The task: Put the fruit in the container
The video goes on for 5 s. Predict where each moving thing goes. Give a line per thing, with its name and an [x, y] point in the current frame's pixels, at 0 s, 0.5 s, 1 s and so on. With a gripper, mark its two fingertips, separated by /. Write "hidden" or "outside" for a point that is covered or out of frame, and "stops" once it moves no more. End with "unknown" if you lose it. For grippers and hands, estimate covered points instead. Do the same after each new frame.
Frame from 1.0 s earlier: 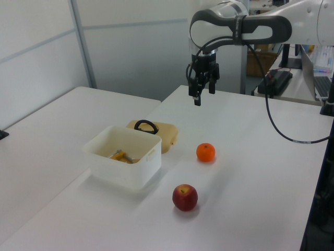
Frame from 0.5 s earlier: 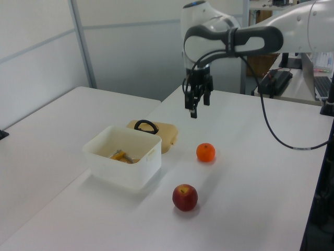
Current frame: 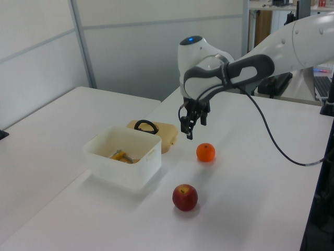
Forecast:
orange: [206, 153] [206, 153] [206, 153] [200, 144] [181, 129] [158, 131] [147, 147] [144, 161] stops
gripper: [203, 125]/[190, 138] [207, 136]/[195, 151] [211, 143]/[202, 159] [211, 145]/[203, 158] [192, 120]/[179, 129] [160, 131]/[144, 137] [158, 138]/[138, 146] [168, 137]/[149, 148] [179, 172]/[162, 189] [188, 186]/[174, 205] [192, 190]/[182, 208]

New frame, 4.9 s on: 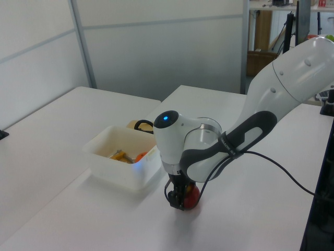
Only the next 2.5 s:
red apple: [187, 197] [174, 172] [154, 134] [137, 141] [114, 150] [121, 152]
gripper: [193, 190]/[181, 209] [180, 168]/[166, 183] [161, 133]/[143, 141] [152, 138]/[132, 144] [155, 136]/[134, 143] [182, 131]/[166, 144]

